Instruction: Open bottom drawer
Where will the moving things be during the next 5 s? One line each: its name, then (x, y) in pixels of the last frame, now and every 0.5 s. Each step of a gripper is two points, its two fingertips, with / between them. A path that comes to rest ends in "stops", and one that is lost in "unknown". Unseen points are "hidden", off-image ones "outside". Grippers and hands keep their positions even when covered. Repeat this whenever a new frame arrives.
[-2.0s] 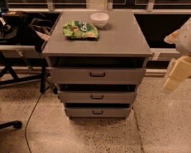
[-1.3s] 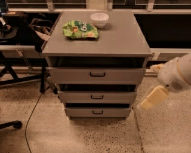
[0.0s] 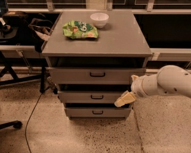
robot gripper: (132, 76)/(116, 105) (126, 83)/(117, 99) (126, 92)/(121, 99) (127, 100)/(126, 102) (125, 104)/(124, 105) (124, 105)/(123, 107) (122, 107)/(121, 109) (120, 109)/(119, 111) (119, 109)/(118, 110) (119, 109)/(118, 110) (121, 110)/(120, 111)

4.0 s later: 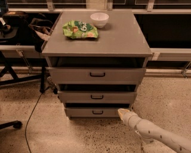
robot gripper: (119, 109)/(118, 110) (119, 109)/(118, 110) (121, 110)/(120, 111) (122, 111)/(121, 113) (122, 112)/(121, 113) (119, 110)/(118, 110) (117, 108)/(116, 109) (117, 107)/(116, 108) (115, 103)/(113, 104) stops

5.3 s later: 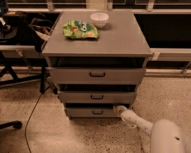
grey drawer with black handle: (98, 110) (98, 110) (98, 111) (98, 111) (98, 112) (98, 112) (98, 113) (98, 113) (98, 115) (98, 116) (98, 119)
robot gripper: (115, 105)/(113, 105) (115, 105)/(113, 106) (115, 105)/(113, 107) (114, 106)/(113, 107) (114, 107)/(113, 108) (114, 107)/(113, 109) (114, 108)/(113, 109) (113, 109)/(113, 110) (113, 111)/(113, 112) (116, 115)/(116, 116) (120, 121)/(119, 123)

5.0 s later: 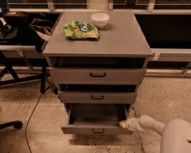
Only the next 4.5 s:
grey drawer with black handle: (98, 119) (98, 120) (98, 121) (98, 121) (98, 122) (98, 123) (98, 125) stops
robot gripper: (120, 121)/(119, 123) (118, 122)/(118, 124) (117, 123)/(117, 125) (117, 125)/(116, 126) (116, 125)/(116, 126) (117, 127)/(117, 129) (118, 130)/(118, 132) (117, 132)/(117, 134) (115, 131)/(115, 132) (114, 129)/(114, 131)

